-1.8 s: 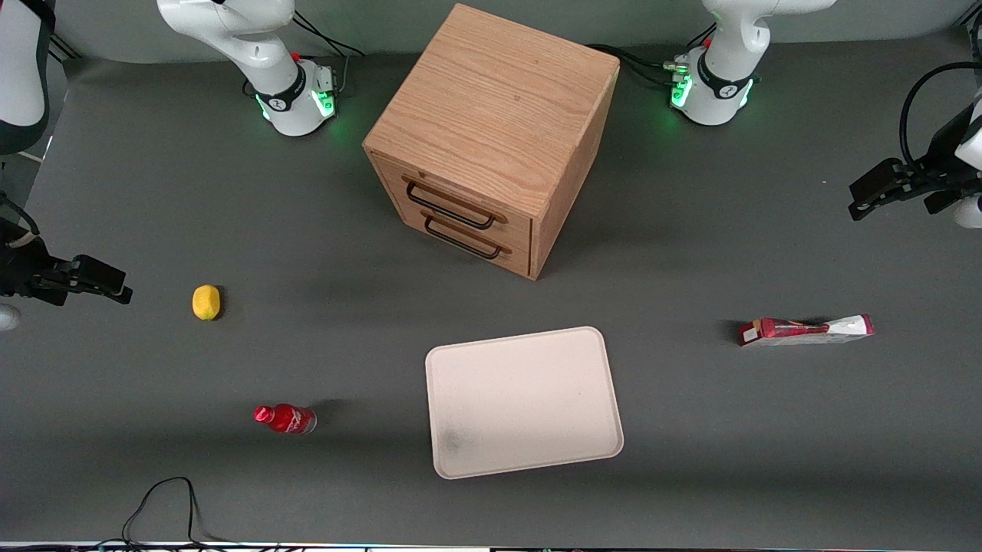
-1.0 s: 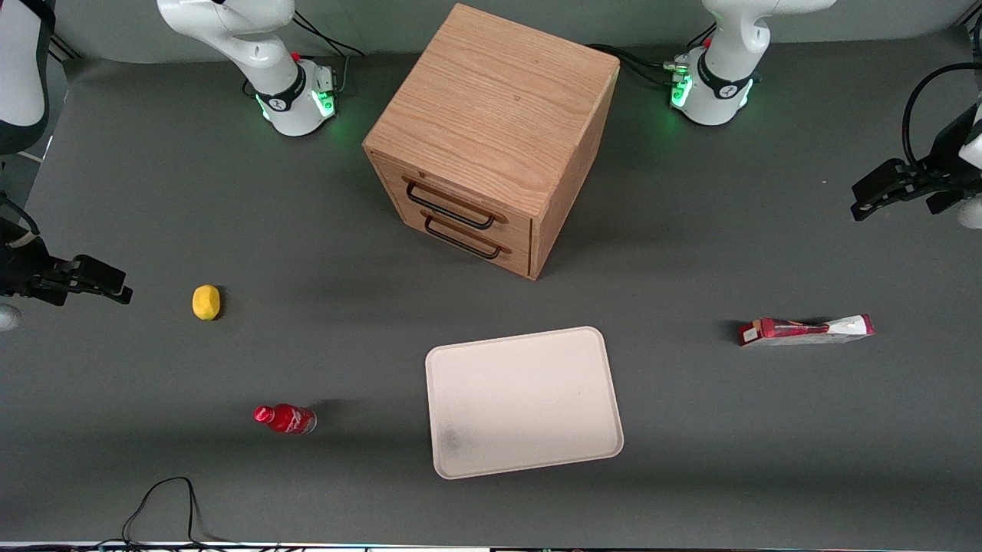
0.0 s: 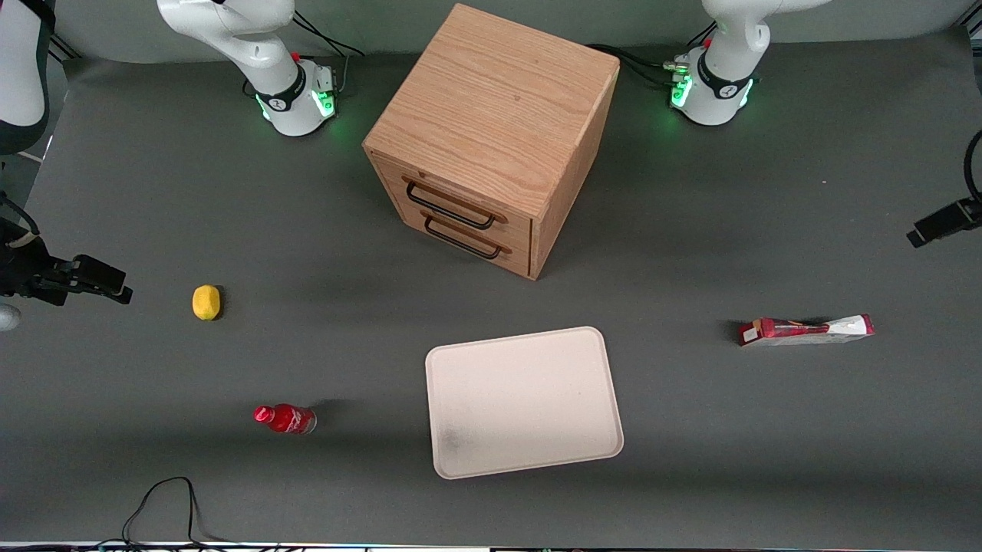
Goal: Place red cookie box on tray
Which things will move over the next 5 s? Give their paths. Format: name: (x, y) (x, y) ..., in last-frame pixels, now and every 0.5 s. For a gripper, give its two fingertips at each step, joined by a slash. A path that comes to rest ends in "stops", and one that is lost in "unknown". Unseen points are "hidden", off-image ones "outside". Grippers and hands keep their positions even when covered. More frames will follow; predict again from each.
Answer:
gripper: (914, 241)/(974, 220) (935, 281)/(955, 230) (949, 299)/(931, 240) (912, 329)/(895, 274) (866, 361)/(853, 312) (841, 365)/(829, 320) (824, 367)/(813, 324) (817, 365)/(807, 323) (814, 362)/(804, 323) (808, 347)/(806, 340) (815, 340)/(815, 339)

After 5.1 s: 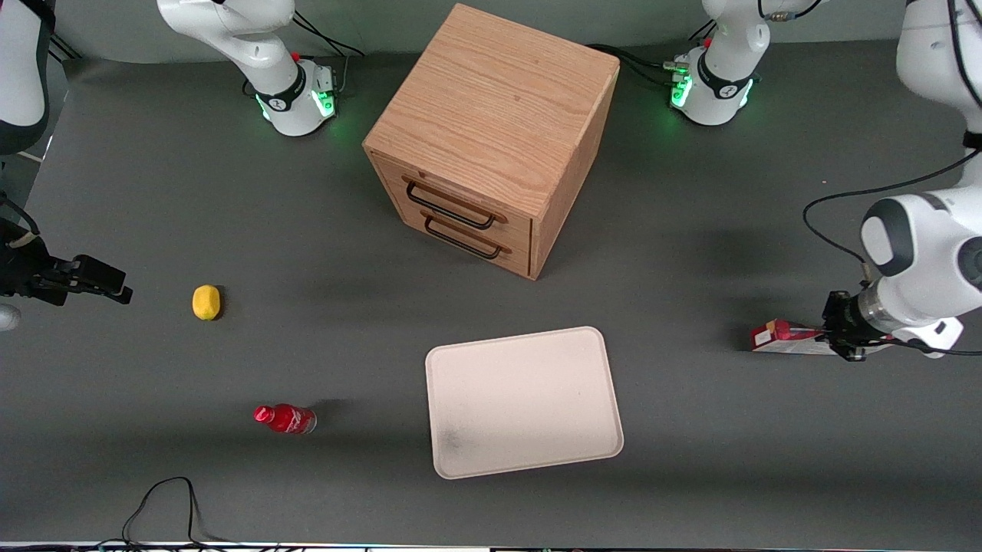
red cookie box: (821, 339) (878, 314) (917, 296) (879, 302) (789, 314) (716, 319) (649, 320) (615, 330) (603, 357) (601, 376) (600, 381)
gripper: (821, 338)/(820, 337) (881, 315)/(880, 313) (927, 295)/(927, 293) (883, 302)/(883, 299) (784, 316)/(785, 314) (704, 316)/(705, 315) (644, 315)/(647, 315) (605, 327)/(607, 327) (598, 353)/(600, 352) (596, 374)/(598, 374) (596, 379)/(598, 378)

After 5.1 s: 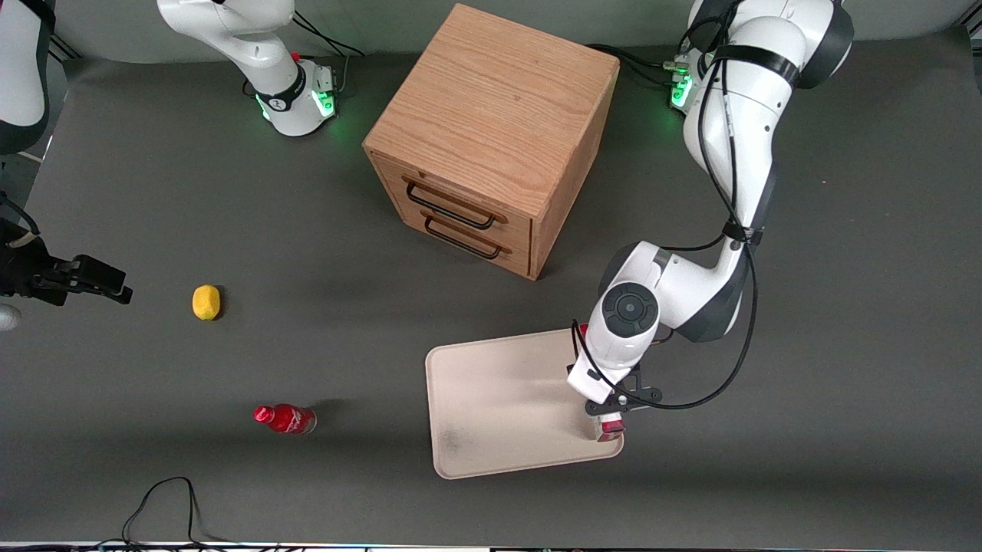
gripper: (596, 378)/(598, 378) (594, 379)/(598, 378) (578, 382)/(614, 374) (588, 384)/(633, 371) (674, 355)/(728, 335) (763, 300)/(830, 289) (839, 281)/(911, 282) (882, 267)/(958, 273) (859, 233)/(932, 234) (850, 217)/(921, 215) (848, 205)/(918, 202)

